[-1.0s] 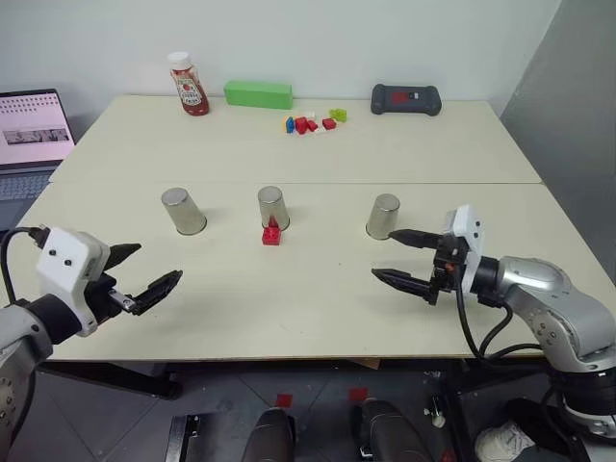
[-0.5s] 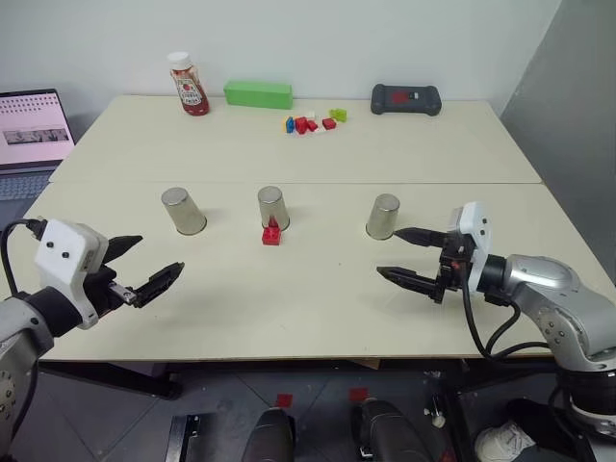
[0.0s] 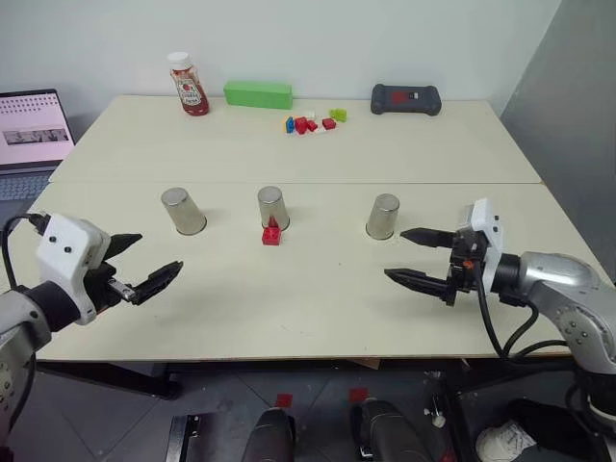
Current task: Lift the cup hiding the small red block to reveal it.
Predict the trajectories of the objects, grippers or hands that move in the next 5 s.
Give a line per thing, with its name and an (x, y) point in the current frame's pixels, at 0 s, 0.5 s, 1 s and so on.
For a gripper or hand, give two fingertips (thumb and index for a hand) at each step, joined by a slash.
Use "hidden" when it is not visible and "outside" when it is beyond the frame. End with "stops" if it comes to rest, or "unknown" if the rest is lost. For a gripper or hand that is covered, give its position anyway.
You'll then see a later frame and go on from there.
steel cup: (273, 208) (273, 208) (270, 216) (267, 224) (269, 227) (190, 206) (178, 213) (178, 213) (178, 213) (180, 208) (183, 206)
steel cup: (184, 211) (184, 211) (184, 211) (184, 211) (184, 211) (275, 214) (282, 211) stops
left gripper: (142, 235)/(183, 262) (154, 239)/(191, 268) (156, 240)/(192, 269) (158, 242)/(194, 271) (159, 241)/(193, 270) (164, 243)/(198, 272) (149, 225)/(188, 250) (135, 220)/(175, 233) (160, 204)/(194, 216) (167, 201)/(204, 208) (171, 200)/(198, 204)
right gripper: (399, 233)/(384, 270) (403, 241)/(388, 277) (402, 240)/(386, 277) (400, 240)/(385, 277) (399, 240)/(384, 277) (399, 241)/(384, 279) (386, 238)/(370, 276) (345, 220)/(325, 258) (331, 237)/(318, 281) stops
hand on the left: outside outside outside outside (275, 237)/(252, 214) (192, 214)/(176, 185) (367, 167)/(346, 153) outside outside outside outside
hand on the right: outside outside outside outside (162, 224)/(140, 209) (274, 229)/(254, 218) (486, 150)/(479, 126) outside outside outside outside

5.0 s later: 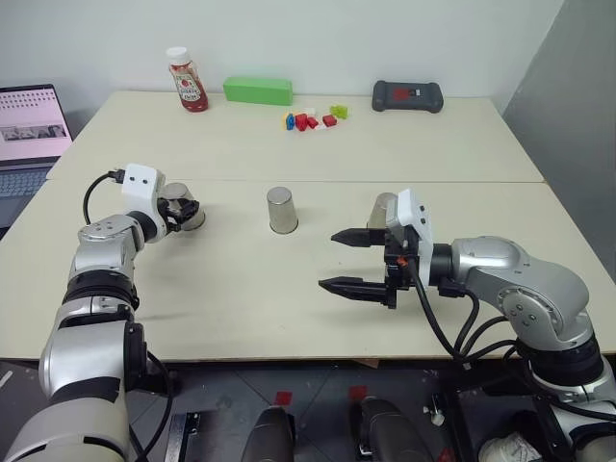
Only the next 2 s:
steel cup: (183, 206) (149, 174) (123, 213) (117, 225) (117, 225)
left gripper: (171, 200)/(198, 204) (138, 169)/(167, 171) (113, 206)/(140, 207) (95, 209)/(127, 204) (77, 196)/(115, 182)

